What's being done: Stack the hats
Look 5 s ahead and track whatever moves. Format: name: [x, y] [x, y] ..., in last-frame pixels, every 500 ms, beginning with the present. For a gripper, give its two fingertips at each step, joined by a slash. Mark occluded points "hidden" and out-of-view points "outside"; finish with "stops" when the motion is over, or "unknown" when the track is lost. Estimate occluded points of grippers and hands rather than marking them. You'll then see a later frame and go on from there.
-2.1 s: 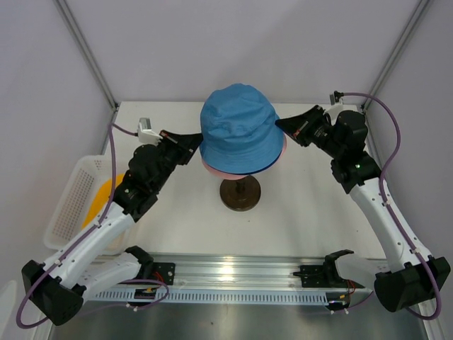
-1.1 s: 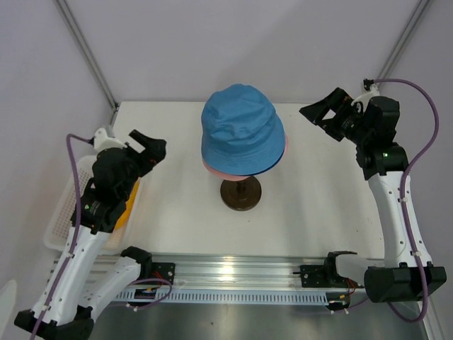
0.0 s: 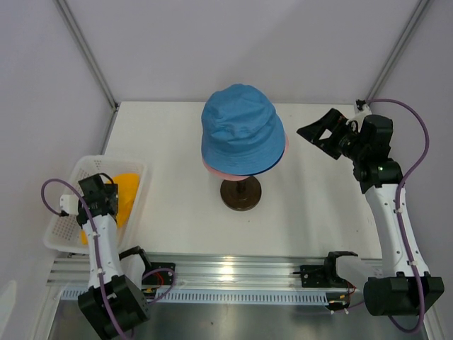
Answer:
yellow bucket hat: [112, 204] [112, 198] [117, 166] [131, 117] [185, 91] [216, 92] [226, 98] [240, 104] [247, 109] stops
robot's left gripper: [111, 217]/[111, 193] [114, 201]/[114, 201] [97, 164]/[97, 164] [105, 105]/[105, 105] [163, 60]/[163, 60] [211, 58]/[211, 58] [228, 62]/[228, 62] [240, 78]/[240, 78] [165, 101]/[183, 99] [186, 127]/[193, 118] [199, 111]/[201, 105]
robot's right gripper: [299, 130]/[315, 141] [299, 130]/[314, 142] [298, 127]/[313, 139] [304, 95]/[317, 99] [279, 73]/[286, 71] [264, 84]/[268, 93] [268, 76]/[266, 87] [270, 89]/[270, 89] [286, 109]/[286, 109] [282, 123]/[282, 123] [279, 125]/[279, 125]

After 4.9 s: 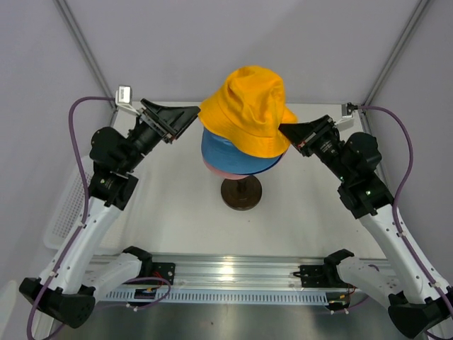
yellow bucket hat: [248, 112] [249, 109] [243, 106] [239, 110] [239, 113] [240, 116] [242, 124] [241, 128] [237, 130] [240, 131] [245, 132]
robot's left gripper: [196, 113]/[198, 107] [210, 97]/[210, 97] [196, 97]/[196, 97] [186, 115]/[186, 115] [198, 120]/[198, 120] [198, 120]/[198, 120] [200, 129]/[200, 129] [203, 134]/[203, 134] [199, 151]/[199, 151] [210, 156]/[210, 156] [216, 157]/[216, 157]
robot's right gripper: [280, 125]/[280, 125] [277, 122]/[277, 122] [281, 112]/[281, 112] [274, 114]/[275, 116] [282, 111]/[287, 116] [281, 108]/[281, 108] [284, 124]/[284, 124] [283, 128]/[284, 129] [295, 128]/[303, 136] [285, 136]/[289, 142] [279, 139]/[281, 143]

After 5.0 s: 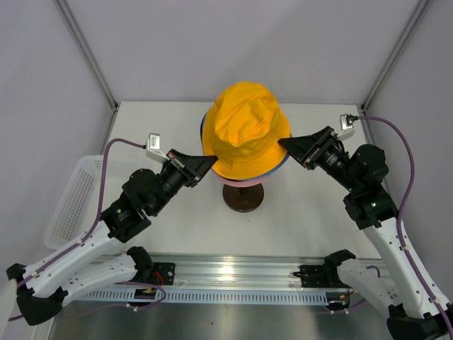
yellow bucket hat: [245, 132] [242, 125] [246, 118] [247, 116] [249, 115] [248, 115] [248, 116] [248, 116] [247, 118] [246, 120] [244, 120]
light blue bucket hat: [244, 135] [243, 130] [245, 124] [246, 122] [247, 121] [247, 120] [246, 121] [246, 122] [246, 123] stops
navy blue hat: [243, 139] [242, 133] [244, 128] [245, 125] [246, 124] [246, 124] [246, 125] [246, 125] [246, 126] [245, 128] [243, 128]
pink hat: [244, 144] [243, 139] [245, 133] [246, 130] [247, 129] [247, 129] [246, 130] [246, 130] stops
dark wooden hat stand: [243, 182] [243, 178] [244, 172] stops
robot's left gripper: [216, 157]/[216, 157] [182, 153]/[192, 148] [170, 114]/[184, 107] [202, 114]/[210, 108] [208, 112]/[211, 110] [208, 113]/[213, 108] [198, 109]/[203, 105] [210, 112]/[214, 109] [211, 110]/[211, 110] [209, 119]/[209, 119] [204, 124]/[204, 124]
robot's right gripper: [280, 140]/[281, 142] [279, 131]/[279, 131] [284, 112]/[284, 112] [281, 109]/[282, 109] [282, 109]/[282, 109] [282, 109]/[282, 109] [281, 108]/[281, 108] [281, 108]/[281, 108] [281, 109]/[281, 109] [281, 114]/[281, 114] [279, 120]/[283, 122]

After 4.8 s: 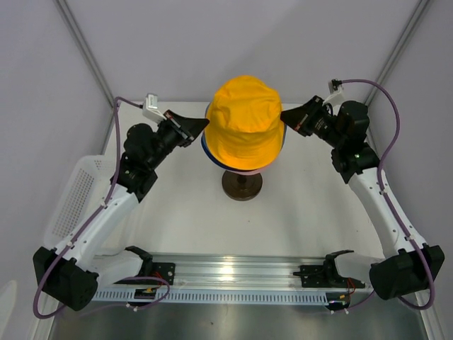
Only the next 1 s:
robot's left gripper: [207, 121]/[207, 121] [192, 137]/[199, 133] [135, 156]/[157, 151]
robot's right gripper: [279, 114]/[279, 114] [288, 122]/[305, 130] [303, 156]/[324, 163]

